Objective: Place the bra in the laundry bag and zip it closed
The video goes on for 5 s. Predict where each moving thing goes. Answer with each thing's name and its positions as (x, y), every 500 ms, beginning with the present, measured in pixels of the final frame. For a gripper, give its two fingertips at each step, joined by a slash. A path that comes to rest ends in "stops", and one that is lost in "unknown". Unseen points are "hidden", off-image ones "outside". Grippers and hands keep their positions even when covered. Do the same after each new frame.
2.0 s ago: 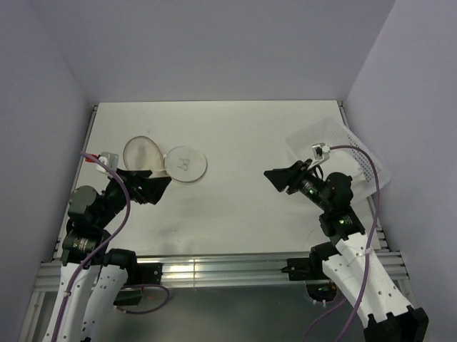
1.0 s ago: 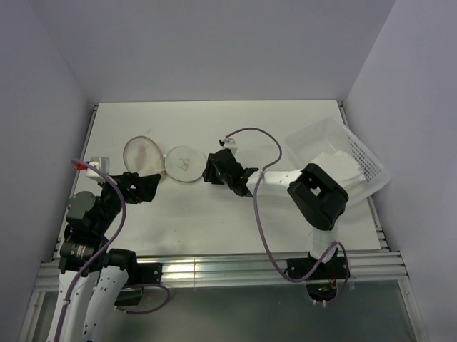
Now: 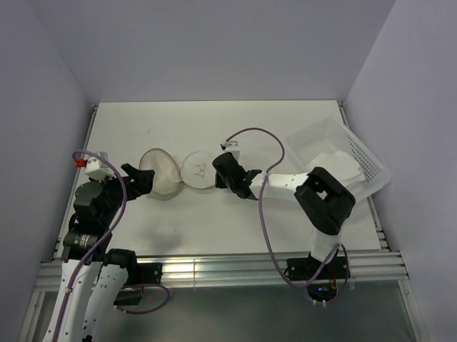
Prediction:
round white mesh laundry bag: (179, 173) (184, 177) (186, 177) (186, 177) (184, 172) (167, 154) (187, 188) stops
white bra: (337, 172) (337, 172) (337, 172) (337, 172) (337, 172) (337, 172) (337, 172) (337, 172) (337, 172) (336, 163) (333, 147)
robot's left gripper: (130, 177)/(152, 171) (137, 190)/(150, 180) (143, 187)/(153, 179) (148, 181)/(148, 181) (148, 166)/(148, 166) (136, 143)/(136, 143) (146, 180)/(147, 180) (136, 177)/(152, 168) (142, 176)/(161, 176) (146, 180)/(166, 186) (148, 180)/(167, 186)
robot's right gripper: (218, 178)/(218, 178) (221, 173)/(229, 172) (209, 186)/(220, 183) (189, 190)/(199, 184) (198, 178)/(198, 178) (187, 170)/(187, 170) (200, 197)/(202, 196) (206, 177)/(217, 172) (317, 143)/(332, 154) (325, 158)/(340, 171) (337, 154)/(337, 154)

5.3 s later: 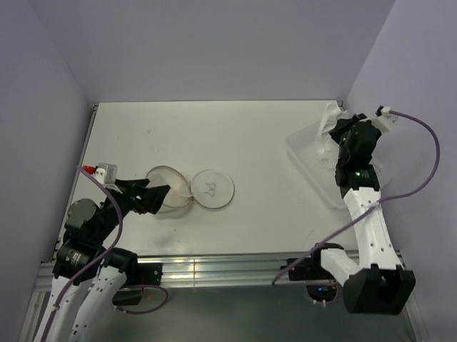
white bra: (332, 138) (293, 149) (264, 145) (249, 157) (248, 180) (248, 180) (248, 180) (248, 180) (248, 180) (251, 175) (252, 174)
robot's left gripper: (149, 180)/(168, 185) (149, 179)/(169, 182) (152, 179)/(171, 181) (151, 179)/(171, 179) (152, 179)/(172, 180) (169, 177)/(183, 178) (172, 178)/(184, 179) (172, 179)/(184, 180) (171, 178)/(182, 180) (177, 181)/(188, 182) (201, 175)/(217, 175)
robot's right gripper: (340, 120)/(340, 120) (316, 121)/(316, 121) (261, 139)/(261, 139) (252, 145)/(252, 145) (262, 180)/(276, 180) (257, 168)/(260, 168) (235, 129)/(249, 130) (241, 136)/(249, 137) (244, 138)/(244, 138) (251, 128)/(251, 128) (255, 135)/(255, 135)

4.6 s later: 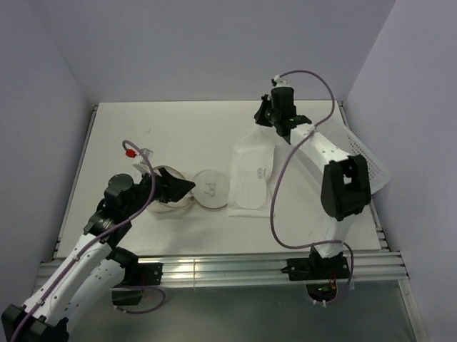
white bra: (252, 173) (252, 175) (252, 177) (251, 177) (252, 185) (256, 171) (269, 158) (272, 161) (262, 171) (256, 185) (257, 198)
robot's left gripper: (183, 182)/(194, 183) (204, 169)/(221, 169) (211, 160)/(228, 159) (210, 160)/(227, 159) (209, 164)/(225, 164) (211, 180)/(230, 182) (216, 172)/(234, 180) (213, 169)/(232, 176) (216, 175)/(236, 182) (217, 176)/(235, 180) (219, 184)/(235, 186)
robot's right gripper: (255, 117)/(255, 117) (252, 129)/(256, 129) (248, 137)/(266, 138) (250, 139)/(254, 139) (252, 143)/(252, 143) (263, 116)/(263, 116) (283, 128)/(283, 128) (287, 120)/(287, 120) (258, 123)/(258, 123) (260, 137)/(260, 137) (261, 171)/(261, 171)

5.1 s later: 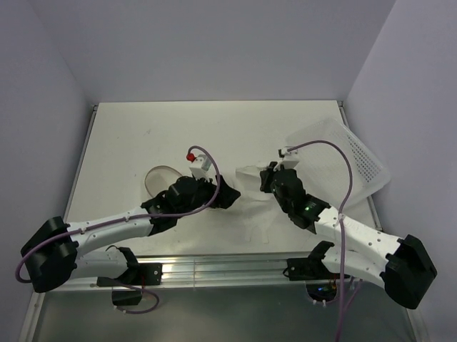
white bra: (256, 201) (260, 202) (260, 202) (260, 202) (260, 202) (261, 197) (261, 188) (249, 183) (229, 187) (225, 191) (223, 193)
robot's left gripper: (223, 189)/(239, 192) (221, 189)/(241, 191) (223, 181)/(242, 181) (232, 170)/(252, 173) (234, 164)/(252, 168) (242, 173)/(257, 178) (255, 175)/(255, 175) (241, 174)/(241, 174) (217, 183)/(217, 183) (214, 182)/(214, 182) (212, 183)/(212, 183)
robot's right gripper: (262, 172)/(262, 172) (256, 202)/(272, 203) (269, 185)/(282, 188) (262, 184)/(282, 188) (268, 187)/(269, 188) (271, 184)/(271, 184) (272, 179)/(272, 179) (259, 179)/(275, 178) (249, 176)/(262, 161) (226, 183)/(239, 162) (221, 197)/(231, 177)

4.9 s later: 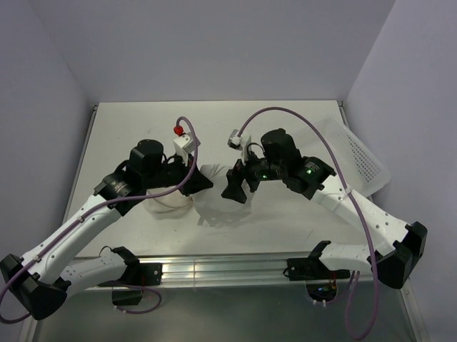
round white mesh laundry bag: (189, 190) (189, 190) (189, 190) (189, 190) (189, 190) (189, 190) (190, 190) (191, 190) (197, 182) (200, 184) (197, 194)
white bra: (223, 193) (222, 187) (219, 174) (204, 155) (191, 153) (186, 164) (183, 174) (179, 182) (191, 172) (198, 174) (198, 183)
robot's left gripper: (212, 184)/(212, 184) (210, 182)/(212, 184) (163, 167)/(186, 167) (141, 186)/(154, 178) (148, 185)/(150, 184) (152, 182)/(152, 182) (156, 180)/(156, 180) (166, 178)/(166, 178) (191, 179)/(191, 179) (206, 177)/(206, 177) (198, 186)/(198, 186)
robot's right gripper: (222, 195)/(233, 174) (224, 188)/(224, 187) (227, 169)/(227, 168) (213, 150)/(214, 149) (200, 149)/(201, 149) (194, 161)/(194, 161) (190, 172)/(190, 172) (181, 181)/(182, 181) (195, 175)/(195, 175) (207, 173)/(207, 173) (197, 184)/(197, 184)

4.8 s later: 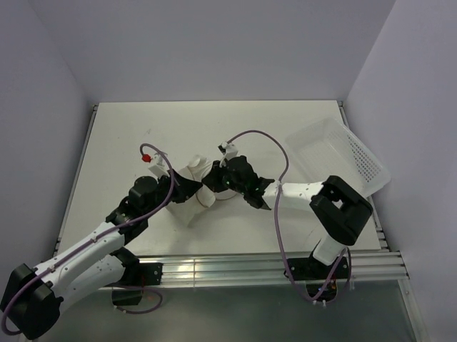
round white mesh laundry bag: (199, 191) (193, 202) (201, 195) (205, 193) (201, 195) (203, 194) (203, 194) (203, 194) (202, 192) (210, 176) (211, 174)
white bra: (199, 181) (194, 188) (205, 187) (207, 187) (200, 191) (199, 194) (199, 194) (199, 194) (199, 194) (203, 188) (207, 188)
robot's left gripper: (201, 183)/(201, 183) (195, 190)/(195, 190) (223, 170)/(223, 170) (201, 201)/(201, 201) (198, 194)/(198, 194) (194, 198)/(194, 198) (193, 199)/(193, 199) (193, 199)/(193, 199) (193, 199)/(193, 199) (192, 188)/(192, 188) (194, 178)/(194, 178)
robot's right gripper: (203, 181)/(203, 180) (197, 188)/(198, 188) (226, 162)/(227, 162) (211, 191)/(211, 190) (195, 193)/(196, 192) (194, 196)/(215, 191) (223, 190)/(240, 192) (225, 193)/(237, 202) (223, 185)/(227, 190) (228, 159)/(228, 159) (229, 168)/(229, 168)

